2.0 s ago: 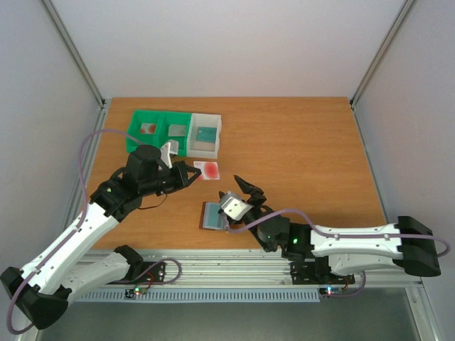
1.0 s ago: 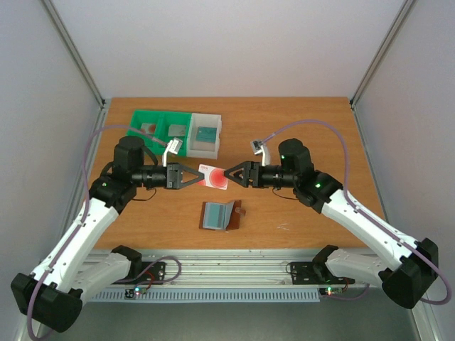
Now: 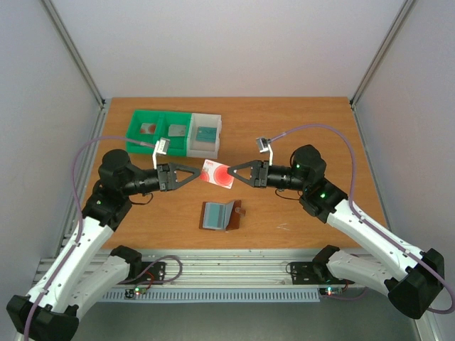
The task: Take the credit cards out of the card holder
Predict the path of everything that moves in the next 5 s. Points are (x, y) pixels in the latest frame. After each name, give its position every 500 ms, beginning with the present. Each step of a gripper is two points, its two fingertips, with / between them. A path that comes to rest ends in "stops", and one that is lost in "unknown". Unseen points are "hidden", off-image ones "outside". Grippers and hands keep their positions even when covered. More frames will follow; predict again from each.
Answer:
white card with red circles: (217, 174) (217, 173) (217, 172) (215, 168) (179, 140) (156, 131) (139, 126) (141, 123) (147, 124) (146, 129) (146, 129)
robot's left gripper: (199, 172)/(201, 172) (201, 171)/(202, 170) (202, 170)/(202, 170) (201, 167)/(201, 167) (179, 146)/(179, 146) (144, 130)/(144, 130) (132, 124)/(132, 124) (132, 121)/(132, 121) (142, 118)/(142, 118) (139, 120)/(146, 116) (132, 117)/(142, 109)
robot's right gripper: (228, 171)/(228, 171) (228, 171)/(228, 171) (227, 171)/(227, 170) (228, 179)/(237, 171) (238, 186)/(251, 176) (244, 186)/(260, 174) (237, 177)/(255, 165) (228, 169)/(247, 156) (226, 168)/(245, 156) (227, 165)/(248, 153) (231, 169)/(252, 161)

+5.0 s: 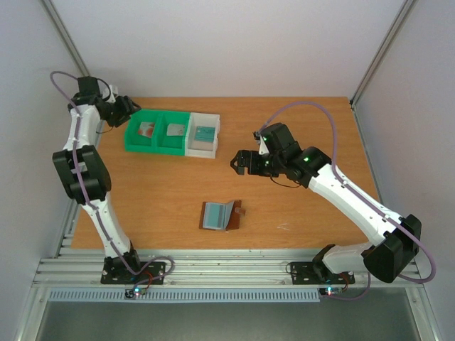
teal VIP card: (213, 216) (213, 216) (213, 216) (216, 216) (217, 215) (218, 215) (219, 215) (220, 215) (225, 215) (235, 217) (235, 217)
robot's left gripper: (132, 116)/(142, 108) (144, 144)/(157, 135) (151, 170)/(164, 164) (156, 186)/(166, 180) (174, 193)/(182, 188) (200, 206)/(208, 201) (212, 204)/(219, 200) (213, 206)/(220, 203) (219, 208)/(224, 206) (228, 208)/(233, 206) (236, 211)/(244, 209)
robot's right gripper: (231, 168)/(253, 159) (229, 189)/(238, 187) (217, 207)/(224, 204) (224, 215)/(231, 213) (224, 212)/(227, 211) (225, 212)/(225, 212) (225, 212)/(226, 212) (226, 212)/(226, 212) (227, 212)/(229, 211) (234, 207)/(236, 206) (246, 202)/(249, 201)

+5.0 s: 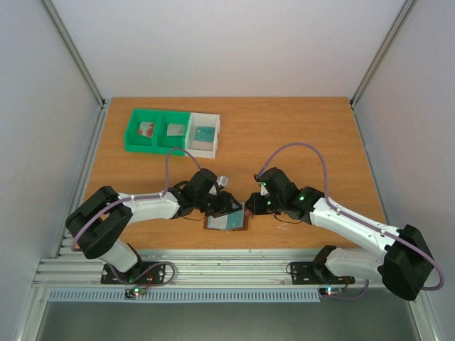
robot's left gripper: (235, 211)/(242, 208) (230, 211)/(238, 209) (229, 212)/(237, 210) (231, 213)/(236, 211) (227, 211)/(234, 209) (227, 212)/(233, 210) (229, 213)/(234, 211) (231, 212)/(231, 212) stops
robot's right gripper: (245, 204)/(248, 202) (240, 212)/(241, 211) (246, 217)/(247, 217) (246, 216)/(246, 216) (241, 208)/(242, 208) (242, 213)/(242, 213) stops

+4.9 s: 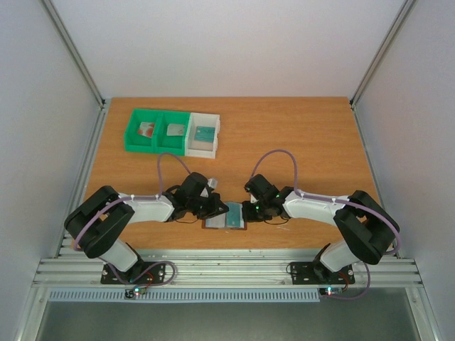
teal VIP card: (233, 215) (232, 215) (231, 215) (229, 213) (228, 214) (225, 215) (230, 224) (234, 232) (235, 236) (237, 239) (239, 232)
robot's left gripper: (229, 210)/(229, 210) (228, 209)/(228, 209) (228, 209)/(228, 209) (227, 209)/(227, 209) (223, 206)/(223, 206) (220, 203)/(220, 203) (227, 217)/(227, 217) (231, 223)/(231, 223) (232, 227)/(232, 227) (234, 229)/(234, 229) (235, 222)/(237, 225)
robot's right gripper: (243, 214)/(243, 214) (243, 214)/(243, 214) (244, 214)/(244, 214) (245, 213)/(245, 213) (243, 209)/(244, 208) (244, 209)/(247, 206) (240, 214)/(244, 207) (239, 222)/(242, 213) (238, 222)/(240, 214) (237, 224)/(238, 218) (237, 220)/(237, 220)

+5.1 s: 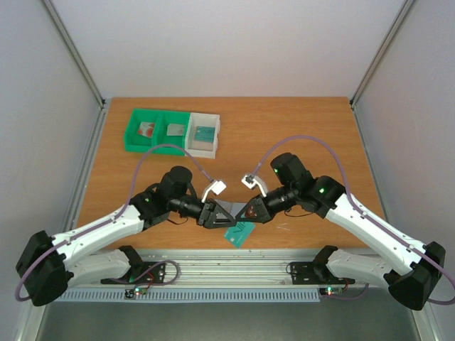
teal VIP card: (240, 232) (230, 203) (221, 174) (220, 169) (220, 169) (219, 169) (203, 154) (200, 140) (203, 134) stops
robot's left gripper: (234, 219)/(237, 223) (209, 186)/(218, 190) (208, 186)/(212, 184) (206, 179)/(207, 178) (207, 178)/(207, 178) (205, 175)/(205, 175) (193, 162)/(193, 162) (189, 143)/(189, 143) (196, 133)/(196, 133) (198, 131)/(198, 131) (199, 132)/(199, 132)
robot's right gripper: (236, 218)/(236, 218) (232, 188)/(232, 188) (228, 162)/(228, 162) (229, 160)/(229, 160) (229, 161)/(229, 161) (237, 174)/(246, 172) (251, 193)/(266, 183) (250, 195)/(266, 184) (245, 192)/(263, 180) (244, 186)/(264, 174) (244, 184)/(264, 172)

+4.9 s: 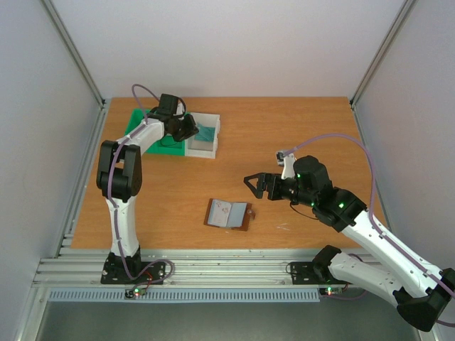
robot's left gripper: (199, 131)/(199, 131) (200, 130)/(200, 130) (198, 130)/(204, 127) (197, 127)/(206, 120) (202, 149)/(213, 144) (210, 195)/(219, 193) (212, 208)/(215, 207) (214, 214)/(216, 214) (212, 212)/(215, 211) (217, 211)/(220, 210) (217, 212)/(220, 211)
robot's right gripper: (244, 184)/(264, 172) (244, 184)/(265, 171) (247, 184)/(267, 170) (252, 185)/(273, 173) (247, 192)/(270, 182) (242, 198)/(250, 195) (235, 203)/(238, 201) (228, 206)/(230, 205) (232, 215)/(234, 214) stops

